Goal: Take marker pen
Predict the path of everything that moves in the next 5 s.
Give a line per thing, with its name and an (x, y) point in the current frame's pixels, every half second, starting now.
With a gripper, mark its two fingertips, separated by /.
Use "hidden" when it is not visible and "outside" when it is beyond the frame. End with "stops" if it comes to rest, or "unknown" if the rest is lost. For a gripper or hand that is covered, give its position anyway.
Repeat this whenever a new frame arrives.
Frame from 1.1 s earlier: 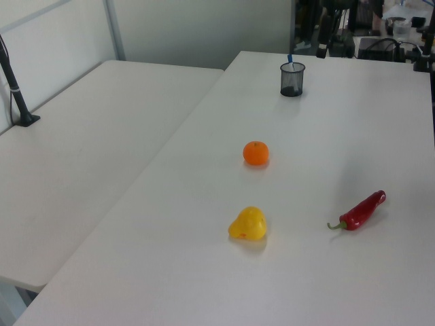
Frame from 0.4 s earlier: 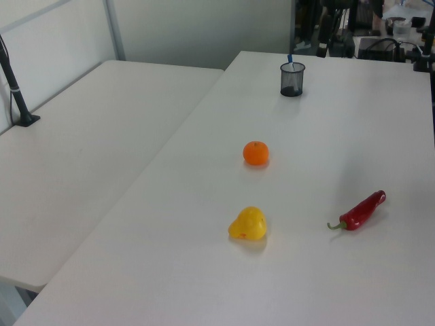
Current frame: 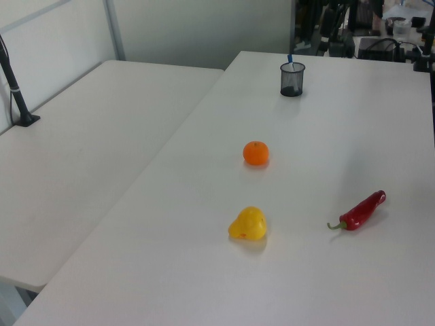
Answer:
blue and white marker pen: (293, 73) (293, 73) (293, 73) (293, 73) (293, 73) (293, 73) (293, 73) (293, 73) (294, 73) (296, 72) (295, 65)
gripper: (331, 42)/(323, 51) (324, 25)/(315, 36) (323, 7)/(309, 18) (319, 16)/(301, 25) (317, 22)/(297, 29) (310, 39)/(291, 45) (304, 49)/(289, 53) (299, 52)/(287, 55) (296, 55)/(287, 58) (292, 57)/(288, 58) (291, 54)/(287, 55)

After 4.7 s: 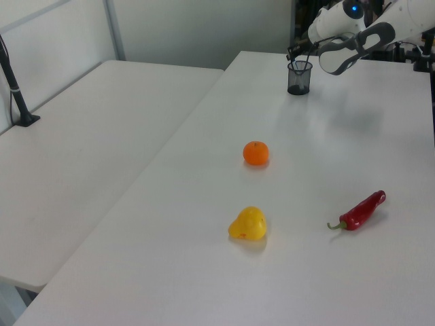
blue and white marker pen: (296, 72) (295, 61) (298, 32) (299, 12) (297, 23) (297, 59) (300, 107) (304, 149) (290, 172) (282, 183) (280, 187)
gripper: (292, 57)/(288, 58) (290, 45)/(286, 46) (295, 2)/(291, 2) outside outside (278, 47)/(274, 48) (279, 97)/(276, 99) (280, 144)/(278, 147) (267, 164)/(265, 167) (263, 169)/(259, 174) (266, 155)/(255, 168)

